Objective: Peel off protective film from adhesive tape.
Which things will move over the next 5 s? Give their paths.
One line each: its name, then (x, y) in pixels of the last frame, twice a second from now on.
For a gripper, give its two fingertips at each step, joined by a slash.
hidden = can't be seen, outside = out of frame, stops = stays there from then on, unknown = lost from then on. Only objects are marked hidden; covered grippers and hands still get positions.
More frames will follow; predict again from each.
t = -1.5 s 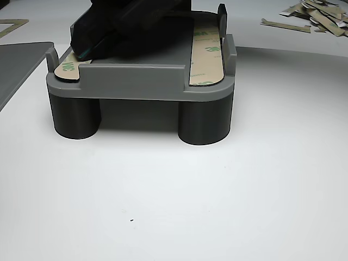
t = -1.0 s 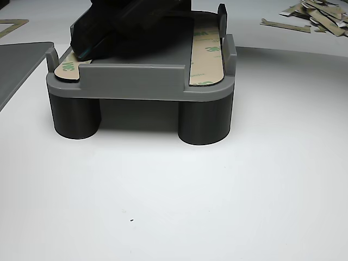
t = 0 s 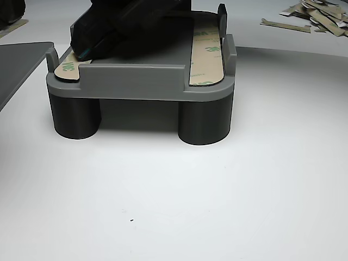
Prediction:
left gripper: (4, 29)/(12, 23) (19, 57)/(27, 50) (33, 84)/(42, 77) (46, 92)/(55, 86) (52, 92)/(61, 86) (51, 97)/(60, 90) (52, 98)/(60, 91) (53, 96)/(61, 90) (54, 94)/(62, 87) (54, 92)/(63, 85) (54, 90)/(62, 84)

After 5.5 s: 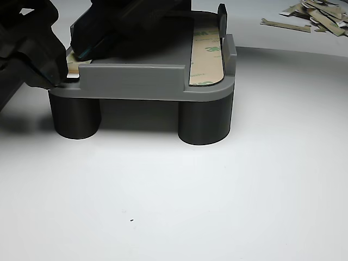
left gripper: (53, 88)/(61, 82) (52, 87)/(61, 81) (52, 87)/(61, 80) (52, 88)/(61, 81) (52, 89)/(61, 82) (55, 85)/(63, 79) (57, 82)/(66, 75) (57, 81)/(66, 75) (53, 85)/(61, 79) outside outside

